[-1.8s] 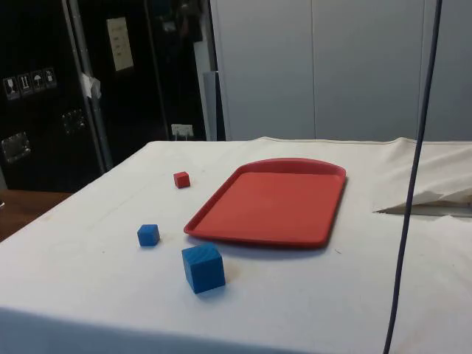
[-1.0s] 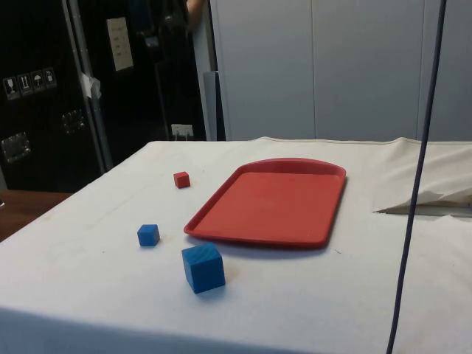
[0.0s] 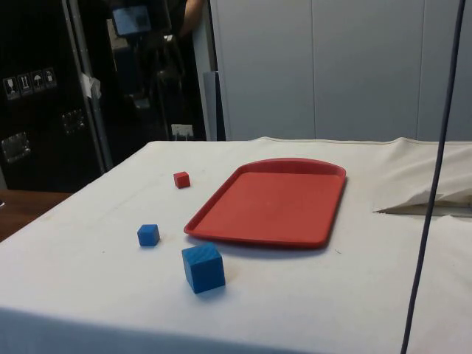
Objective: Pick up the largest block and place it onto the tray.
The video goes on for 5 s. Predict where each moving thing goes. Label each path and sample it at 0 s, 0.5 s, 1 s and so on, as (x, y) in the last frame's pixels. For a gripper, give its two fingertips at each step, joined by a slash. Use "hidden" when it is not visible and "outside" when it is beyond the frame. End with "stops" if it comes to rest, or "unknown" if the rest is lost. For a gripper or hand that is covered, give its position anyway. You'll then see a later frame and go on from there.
large blue block: (204, 268) (204, 268) (204, 268) (204, 268) (204, 268) (204, 268) (204, 268) (204, 267) (202, 261) (199, 229) (200, 198)
black two-finger gripper: (148, 127)/(175, 109) (152, 165)/(178, 142) (155, 210)/(176, 181) (174, 232)/(187, 202) (182, 250)/(192, 217) (191, 266)/(197, 232) (199, 275)/(200, 242) (202, 277)/(202, 251) (203, 273)/(201, 253) (199, 240)/(198, 222) (199, 207)/(200, 192)

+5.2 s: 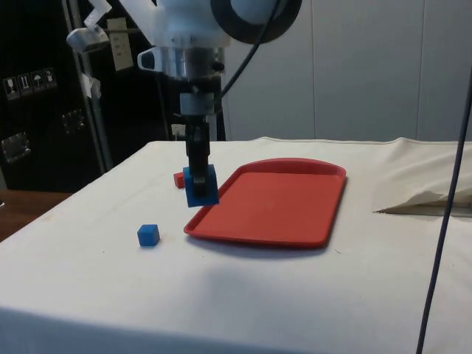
large blue block: (201, 186) (213, 166) (224, 157) (245, 160) (256, 171) (268, 182) (272, 188) stops
black two-finger gripper: (200, 195)/(201, 181) (212, 173)/(213, 161) (224, 164)/(224, 153) (246, 168)/(245, 156) (257, 179)/(256, 166) (268, 189)/(267, 177) (273, 195)/(272, 183) (274, 199)/(272, 184) (271, 195)/(269, 179) (267, 190)/(266, 173) (253, 178)/(252, 162)

